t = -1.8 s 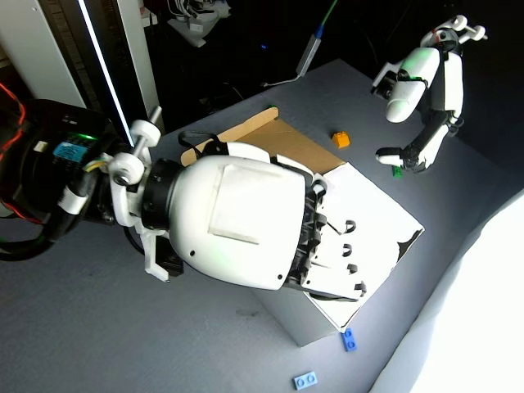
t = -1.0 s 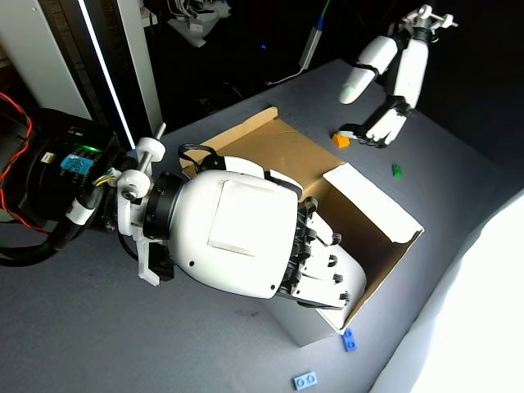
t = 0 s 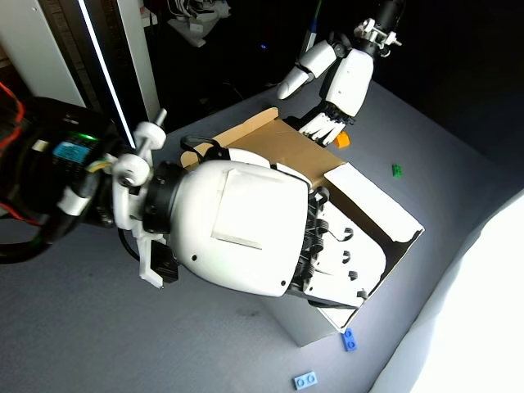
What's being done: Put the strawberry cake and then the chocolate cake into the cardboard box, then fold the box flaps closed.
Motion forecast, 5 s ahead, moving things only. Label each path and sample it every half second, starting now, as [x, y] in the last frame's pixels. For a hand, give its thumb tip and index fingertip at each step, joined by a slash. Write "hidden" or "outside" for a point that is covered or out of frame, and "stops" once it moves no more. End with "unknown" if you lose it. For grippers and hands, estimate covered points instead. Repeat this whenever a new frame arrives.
white cardboard box: [315, 231] [315, 230] [314, 228] [314, 227] [313, 224] [312, 221] [312, 218] [314, 217] [318, 218] [323, 222] [328, 228]
left robot hand: [320, 195]/[346, 238] [263, 258]/[275, 290] [205, 320]/[203, 341] [148, 383]/[131, 391] [144, 386]/[128, 391] [139, 389]/[124, 391] [138, 389]/[123, 391] [138, 388]/[123, 391] [158, 324]/[154, 349] [192, 219]/[205, 276] [177, 189]/[199, 236]
right robot hand: [280, 97]/[282, 123] [279, 94]/[285, 123] [278, 91]/[288, 123] [278, 88]/[291, 124] [298, 87]/[302, 128] [318, 87]/[314, 133] [331, 79]/[324, 130] [331, 71]/[328, 124] [339, 67]/[337, 124] [353, 68]/[351, 128] [352, 65]/[344, 126]

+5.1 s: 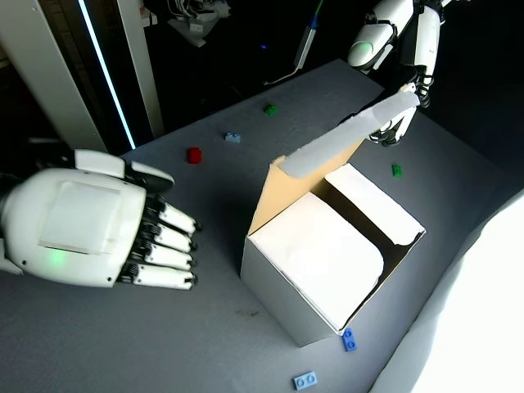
white cardboard box: [329, 229] [330, 231] [330, 231] [329, 230] [331, 235] [331, 234] [330, 231] [331, 235] [333, 241] stops
left robot hand: [174, 183]/[198, 228] [154, 227]/[169, 282] [143, 253]/[153, 314] [145, 251]/[155, 312] [146, 251]/[156, 311] [148, 249]/[158, 309] [151, 236]/[164, 295] [161, 200]/[180, 254] [159, 211]/[176, 269] [131, 271]/[137, 335] [106, 310]/[105, 371]
right robot hand: [351, 64]/[342, 125] [354, 59]/[342, 126] [361, 43]/[347, 118] [367, 19]/[355, 105] [353, 26]/[342, 116] [338, 42]/[330, 125] [320, 69]/[316, 138] [328, 70]/[321, 141] [352, 58]/[338, 138] [391, 52]/[369, 136] [419, 34]/[389, 128]

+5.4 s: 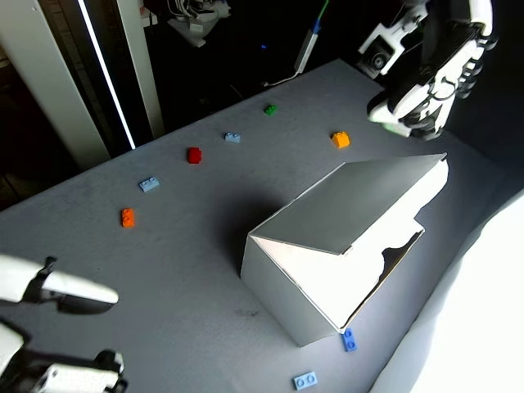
left robot hand: [118, 298]/[117, 359] [120, 295]/[120, 354] [120, 293]/[120, 353] [122, 290]/[121, 351] [123, 287]/[123, 348] [125, 285]/[124, 346] [125, 284]/[125, 345] [126, 283]/[126, 344] [123, 284]/[123, 345] [124, 284]/[124, 345] [125, 283]/[118, 343]
right robot hand: [405, 0]/[369, 113] [377, 32]/[343, 141] [337, 91]/[315, 178] [314, 122]/[296, 198] [311, 123]/[292, 199] [311, 122]/[295, 200] [314, 128]/[299, 205] [324, 146]/[305, 221] [329, 146]/[313, 221] [353, 106]/[344, 188] [354, 82]/[358, 149]

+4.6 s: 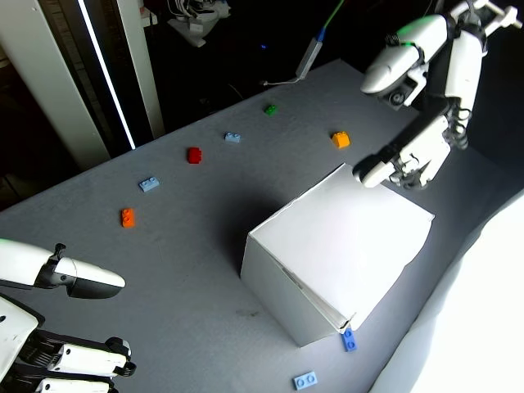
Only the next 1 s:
left robot hand: [124, 283]/[124, 345] [125, 283]/[116, 342] [125, 283]/[107, 340]
right robot hand: [363, 90]/[356, 175] [350, 79]/[358, 137] [337, 68]/[361, 99]

